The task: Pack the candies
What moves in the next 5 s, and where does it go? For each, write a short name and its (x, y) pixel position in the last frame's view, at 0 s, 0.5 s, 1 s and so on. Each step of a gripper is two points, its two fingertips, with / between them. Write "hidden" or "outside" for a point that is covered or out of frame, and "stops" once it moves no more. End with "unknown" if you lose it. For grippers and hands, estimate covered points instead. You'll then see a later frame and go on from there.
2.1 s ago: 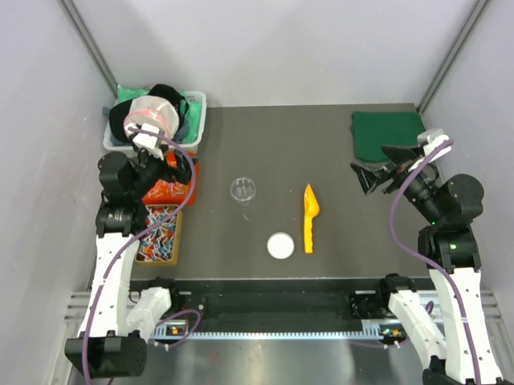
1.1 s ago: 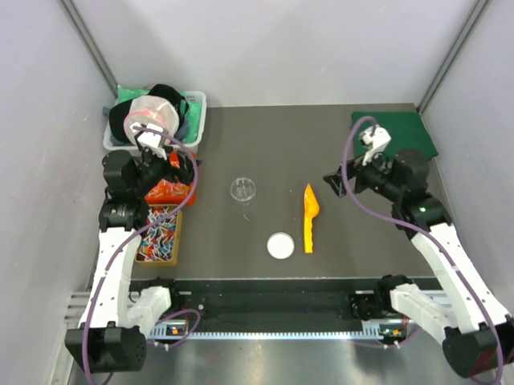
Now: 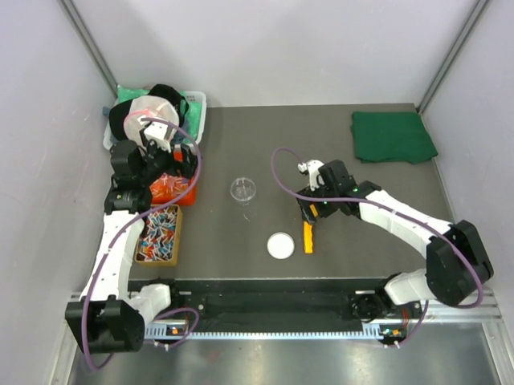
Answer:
yellow plastic scoop: (311, 217) (311, 217) (308, 217) (309, 211) (321, 199) (338, 183) (345, 178) (352, 177) (354, 177) (351, 177) (348, 178)
robot's right gripper: (304, 217)/(322, 206) (304, 223)/(320, 213) (306, 225)/(315, 218) (310, 214)/(314, 211) (323, 205)/(327, 202) (341, 188)/(344, 187) (349, 186)/(356, 186) (349, 186)/(361, 186) (352, 187)/(365, 186) (354, 184)/(371, 182) (353, 175)/(375, 166)

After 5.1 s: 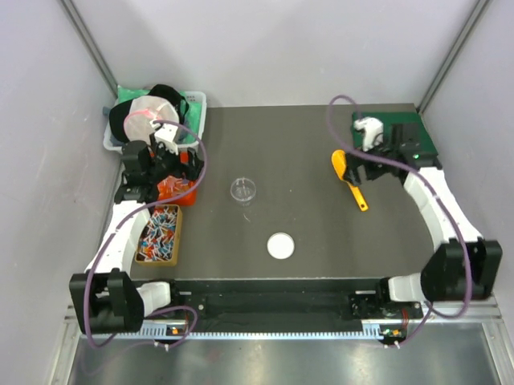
white round lid: (280, 245) (280, 245) (280, 245) (283, 245) (290, 241) (308, 232) (322, 230) (333, 231) stops
robot's left gripper: (181, 151)/(205, 161) (186, 153)/(209, 163) (182, 153)/(206, 162) (175, 151)/(201, 159) (171, 150)/(198, 158) (170, 150)/(196, 158) (168, 151)/(195, 159) (167, 151)/(194, 159) (153, 147)/(181, 151) (142, 155)/(171, 157) (145, 161)/(173, 163)
robot's right gripper: (343, 178)/(364, 166) (295, 218)/(303, 205) (285, 233)/(290, 222) (289, 237)/(291, 233) (294, 230)/(294, 230) (315, 221)/(315, 220) (339, 214)/(340, 214) (337, 217)/(343, 207) (279, 173)/(286, 164) (250, 177)/(255, 170) (246, 181)/(250, 177)

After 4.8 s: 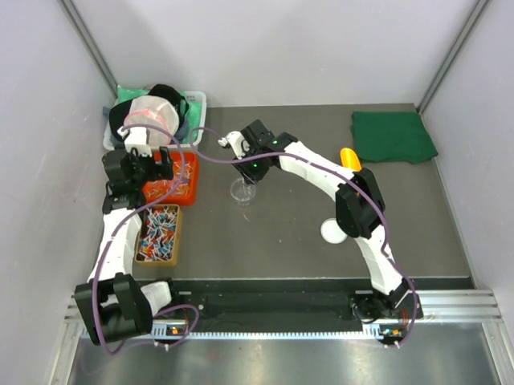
clear plastic jar: (243, 191) (244, 192) (245, 194) (247, 197) (269, 215) (291, 231) (294, 235) (284, 235) (278, 228) stops
robot's left gripper: (144, 159)/(172, 160) (146, 163)/(174, 164) (147, 164)/(174, 165) (147, 163)/(174, 164) (145, 162)/(173, 163) (143, 163)/(171, 164) (142, 164)/(170, 164) (144, 167)/(171, 168) (145, 170)/(172, 170) (145, 171)/(172, 171) (136, 181)/(165, 183)
robot's right gripper: (247, 183)/(250, 178) (248, 183)/(251, 178) (249, 183)/(252, 180) (252, 185)/(252, 185) (273, 201)/(273, 201) (297, 216)/(297, 216) (299, 220)/(299, 220) (287, 224)/(287, 224) (281, 212)/(281, 212) (281, 216)/(284, 209) (276, 202)/(285, 184)

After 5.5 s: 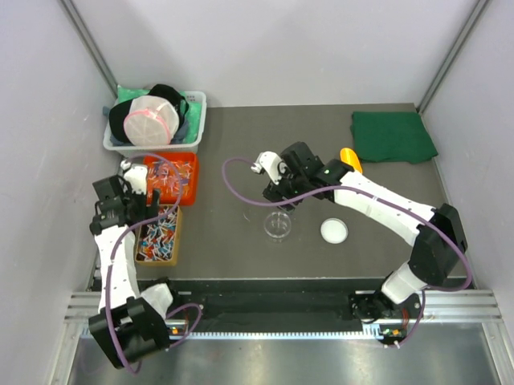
tan tray of lollipops: (158, 235) (158, 235) (158, 235) (158, 235) (156, 235) (156, 235) (156, 235) (163, 237) (175, 237) (189, 235) (206, 230)
robot's left gripper: (127, 210)/(155, 213) (130, 229)/(153, 230) (129, 229)/(150, 230) (127, 230)/(144, 231) (130, 231)/(142, 231) (132, 232)/(142, 232) (138, 233)/(143, 234) (149, 234)/(149, 234) (164, 232)/(164, 232) (179, 229)/(179, 229) (197, 222)/(197, 222)
robot's right gripper: (279, 206)/(289, 186) (281, 204)/(291, 185) (281, 206)/(291, 187) (281, 207)/(290, 188) (281, 208)/(290, 189) (280, 207)/(290, 188) (280, 207)/(290, 188) (280, 207)/(290, 188) (281, 204)/(291, 184) (287, 198)/(302, 175) (300, 182)/(319, 160)

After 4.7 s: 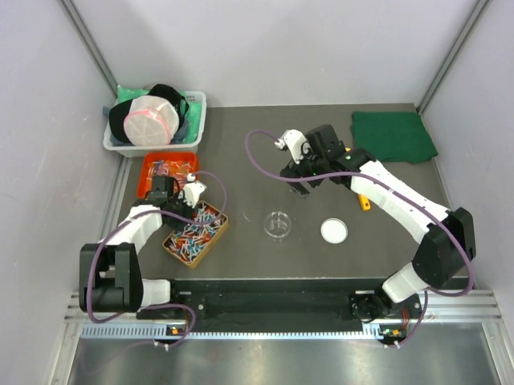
yellow plastic scoop: (353, 176) (353, 176) (353, 176) (353, 176) (353, 176) (353, 176) (353, 176) (353, 176) (353, 177) (341, 174) (325, 168)
tan tray of lollipops: (195, 234) (212, 223) (228, 203) (237, 187) (240, 180) stops
robot's left gripper: (187, 225)/(187, 225) (204, 214)/(204, 214) (218, 196)/(218, 196) (227, 177)/(227, 177) (228, 174)/(228, 174) (228, 174)/(228, 174) (224, 173)/(232, 175) (220, 172)/(235, 176) (219, 172)/(237, 177) (219, 162)/(238, 168) (236, 145)/(255, 152)
robot's right gripper: (295, 188)/(312, 166) (303, 177)/(323, 156) (320, 165)/(343, 147) (345, 172)/(370, 159) (358, 188)/(379, 180) (352, 191)/(369, 186) (352, 191)/(366, 187) (355, 190)/(363, 187) (357, 189)/(362, 188) (358, 183)/(363, 181) (335, 181)/(339, 177)

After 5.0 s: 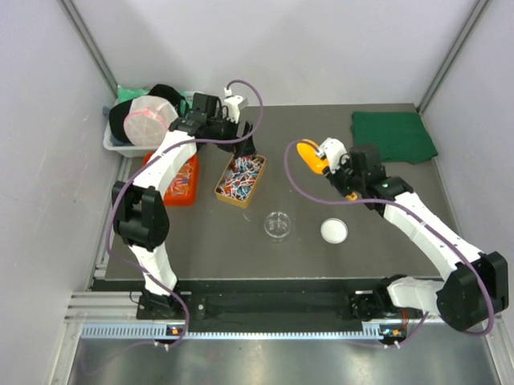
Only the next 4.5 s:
yellow plastic scoop: (324, 168) (308, 178) (297, 177) (294, 177) (291, 177) (291, 179) (292, 183) stops
robot's left gripper: (238, 145)/(256, 153) (255, 157)/(266, 162) (259, 162)/(268, 165) (265, 165)/(270, 167) (269, 166)/(269, 166) (270, 169)/(270, 169) (271, 173)/(271, 173) stops
robot's right gripper: (333, 182)/(337, 178) (321, 190)/(324, 185) (310, 187)/(313, 181) (303, 185)/(305, 180) (304, 185)/(306, 179) (297, 189)/(305, 172) (296, 192)/(303, 177) (296, 192)/(302, 179) (295, 192)/(300, 182) (294, 190)/(298, 184)

